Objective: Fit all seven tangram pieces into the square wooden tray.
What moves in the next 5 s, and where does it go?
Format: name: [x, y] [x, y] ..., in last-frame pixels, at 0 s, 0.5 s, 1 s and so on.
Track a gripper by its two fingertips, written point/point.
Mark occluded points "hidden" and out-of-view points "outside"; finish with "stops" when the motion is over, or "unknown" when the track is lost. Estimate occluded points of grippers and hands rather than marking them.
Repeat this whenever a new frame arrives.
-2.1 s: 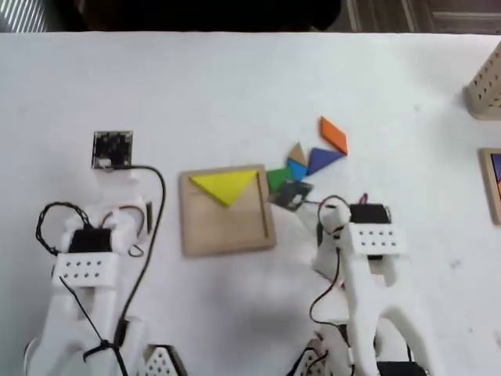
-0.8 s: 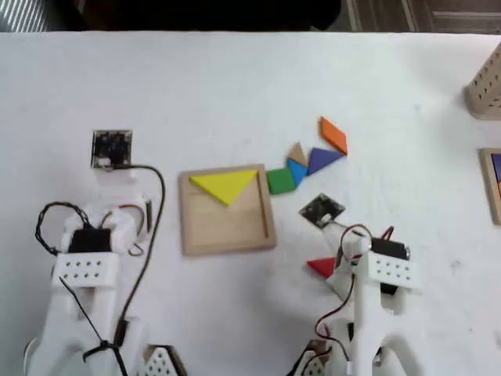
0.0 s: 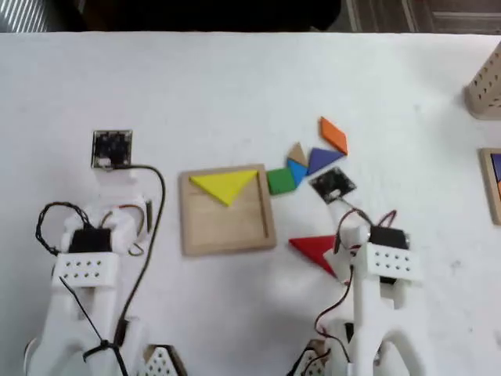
red large triangle: [323, 253] [323, 253] [323, 253] [323, 253] [323, 253] [315, 253] [308, 236] [306, 225] [306, 225] [305, 224] [313, 220]
right gripper: [341, 257]/[347, 251] [322, 253]/[328, 248] [323, 252]/[329, 247] [323, 252]/[330, 247] [324, 251]/[331, 247] [317, 254]/[324, 249] [318, 247]/[325, 242] [316, 238]/[323, 233] [306, 232]/[313, 227] [297, 229]/[304, 224] [303, 225]/[312, 220]

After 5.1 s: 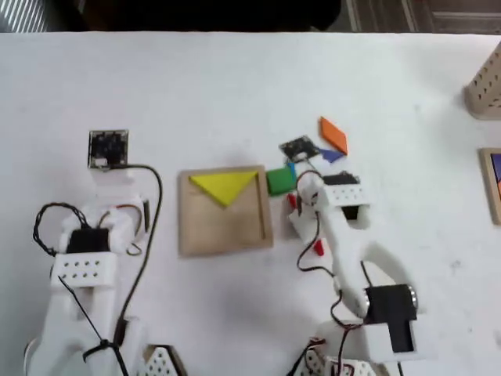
red large triangle: [315, 219] [281, 215] [233, 198] [211, 193] [205, 206] [202, 209] stops
left gripper: [134, 222]/[124, 222] [125, 222]/[116, 222] [106, 219]/[96, 222] [106, 219]/[96, 222] [106, 219]/[96, 222] [108, 219]/[99, 222] [136, 212]/[127, 214] [204, 233]/[195, 230] [211, 233]/[203, 231] [215, 225]/[207, 222] [201, 220]/[192, 219]
right gripper: [305, 224]/[314, 219] [275, 225]/[283, 219] [228, 211]/[236, 206] [200, 203]/[209, 199] [192, 211]/[203, 209] [214, 203]/[227, 200] [295, 219]/[308, 217] [323, 224]/[336, 222] stops

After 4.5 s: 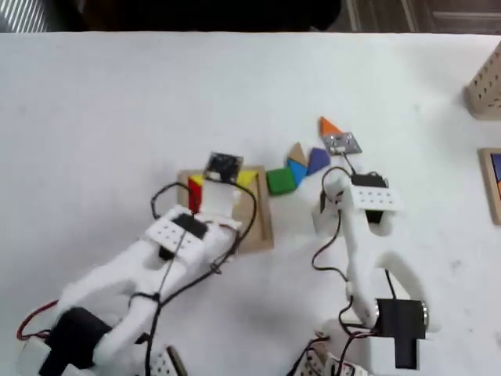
orange parallelogram: [333, 136] [333, 136] [333, 136] [333, 136] [333, 136] [333, 136] [333, 136] [333, 136] [333, 135] [328, 134] [323, 132]
left gripper: [215, 225]/[207, 222] [201, 220]/[192, 219] [163, 216]/[153, 216] [147, 210]/[137, 211] [149, 206]/[139, 208] [156, 206]/[147, 207] stops
right gripper: [323, 224]/[336, 222] [323, 224]/[336, 222] [322, 224]/[335, 222] [284, 213]/[297, 210] [276, 207]/[289, 203] [326, 210]/[339, 209] [341, 204]/[355, 205] [333, 194]/[347, 194] [327, 181]/[341, 180] [324, 158]/[339, 158] [322, 135]/[337, 136]

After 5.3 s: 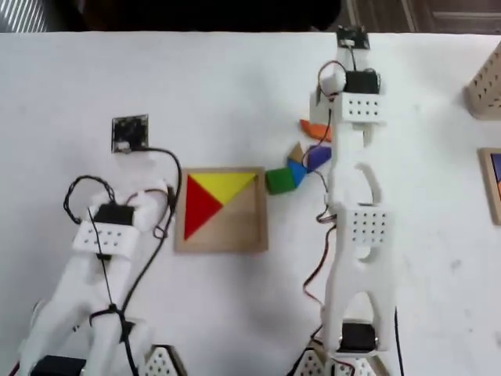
orange parallelogram: [320, 132] [326, 137] hidden [327, 150] [327, 155] hidden hidden hidden hidden [253, 223] [249, 228]
purple medium triangle: [320, 157] [320, 157] [320, 160] [318, 170] [317, 179] stops
left gripper: [157, 204]/[148, 204] [157, 204]/[148, 204] [157, 204]/[148, 204] [157, 204]/[148, 204] [157, 204]/[148, 204] [157, 204]/[148, 204] [157, 204]/[148, 204] [154, 203]/[144, 204] [147, 202]/[138, 203] [142, 201]/[133, 202] [142, 201]/[133, 202]
right gripper: [320, 121]/[336, 122] [315, 136]/[330, 131] [317, 147]/[331, 136] [315, 156]/[330, 144] [315, 166]/[331, 155] [317, 167]/[329, 157] [318, 164]/[328, 156] [301, 178]/[311, 171] [272, 204]/[283, 198] [248, 227]/[259, 222] [242, 236]/[254, 230]

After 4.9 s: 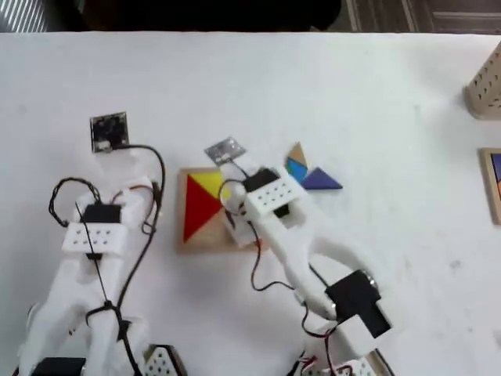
left gripper: [142, 201]/[133, 202] [142, 201]/[133, 202] [157, 205]/[147, 206] [198, 220]/[189, 218] [236, 232]/[227, 229] [248, 224]/[240, 221] [251, 224]/[242, 220] [249, 225]/[241, 222] [248, 223]/[240, 220] [247, 222]/[239, 219] [248, 228]/[235, 220]
right gripper: [243, 237]/[254, 230] [241, 235]/[254, 228] [269, 220]/[283, 214] [319, 223]/[333, 220] [345, 233]/[360, 232] stops

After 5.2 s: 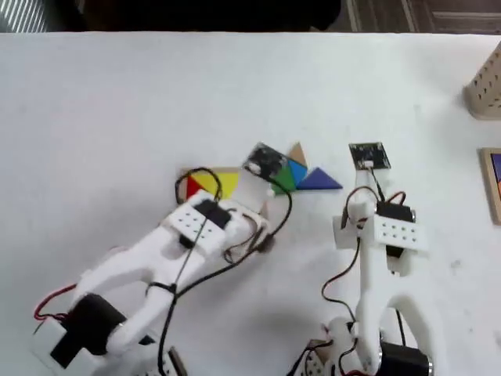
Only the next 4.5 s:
orange parallelogram: hidden hidden hidden [247, 224] [246, 224] [243, 224] [241, 223] [238, 222] [235, 220] [233, 219]
left gripper: [248, 230]/[234, 221] [248, 229]/[235, 215] [251, 223]/[238, 210] [255, 221]/[242, 209] [252, 220]/[238, 209] [250, 226]/[238, 216] [253, 230]/[241, 220] [252, 227]/[241, 217] [246, 222]/[237, 212] [242, 219]/[233, 208]

